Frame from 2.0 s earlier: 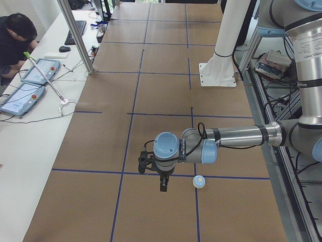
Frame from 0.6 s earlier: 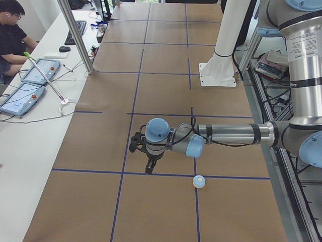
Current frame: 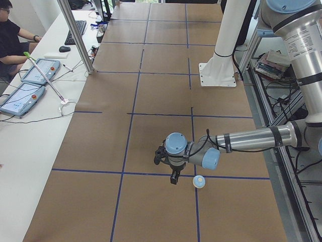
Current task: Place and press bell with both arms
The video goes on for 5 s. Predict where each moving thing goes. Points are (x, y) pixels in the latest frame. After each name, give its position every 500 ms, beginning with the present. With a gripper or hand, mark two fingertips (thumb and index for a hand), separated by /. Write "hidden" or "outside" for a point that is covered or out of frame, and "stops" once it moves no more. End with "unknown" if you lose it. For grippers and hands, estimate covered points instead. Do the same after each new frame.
small blue and white bell: (199, 181) (199, 181) (199, 182) (200, 182) (191, 167) (178, 143) (165, 119) (157, 96) (149, 73) (144, 67) (143, 71)
human hand on the left: (28, 58)/(27, 61) (27, 58)/(27, 62) (27, 59)/(26, 62) (27, 59)/(25, 63) (26, 60)/(25, 64) (26, 61)/(24, 65) (25, 61)/(23, 66) (25, 61)/(23, 65) (26, 61)/(24, 65) (24, 61)/(21, 65) (21, 61)/(18, 64)
human hand on the right: (39, 41)/(42, 39) (43, 35)/(46, 33) (47, 31)/(49, 28) (49, 27)/(52, 24) (50, 26)/(52, 24) (49, 27)/(52, 24) (50, 27)/(52, 25) (53, 28)/(57, 26) (57, 28)/(61, 26) (59, 29)/(64, 28) (59, 30)/(64, 30)
robot's left gripper: (175, 181)/(181, 165) (190, 190)/(193, 175) (195, 191)/(198, 176) (197, 189)/(200, 174) (197, 183)/(200, 172) (182, 156)/(184, 146) (162, 122)/(163, 113) (157, 87)/(156, 80) (151, 70)/(149, 64) (144, 73)/(142, 68) (144, 74)/(142, 69)

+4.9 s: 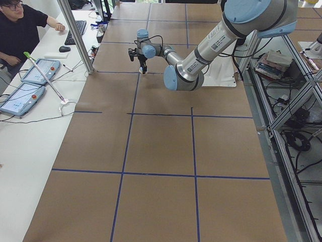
robot's left gripper: (144, 75)/(142, 69) (144, 72)/(141, 65) (141, 69)/(139, 61) (142, 81)/(142, 72) (147, 105)/(151, 95) (150, 139)/(155, 125) (167, 168)/(170, 151) (172, 175)/(173, 157) (174, 177)/(174, 158) stops

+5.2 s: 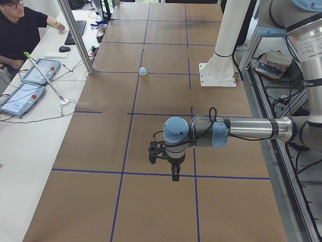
human hand on the right: (59, 29)/(64, 29) (59, 29)/(64, 29) (59, 29)/(64, 29) (59, 29)/(64, 29) (59, 29)/(64, 29) (59, 29)/(64, 29) (59, 29)/(64, 29) (59, 29)/(64, 29) (59, 29)/(64, 29) (61, 28)/(66, 28) (66, 24)/(70, 23)
robot's right gripper: (166, 5)/(164, 2) (160, 7)/(158, 4) (150, 22)/(148, 19) (143, 50)/(144, 49) (137, 66)/(137, 66) (136, 68)/(136, 68) (136, 68)/(136, 68) (135, 67)/(135, 67) (131, 60)/(131, 59) (133, 40)/(133, 36) (148, 21)/(146, 16)

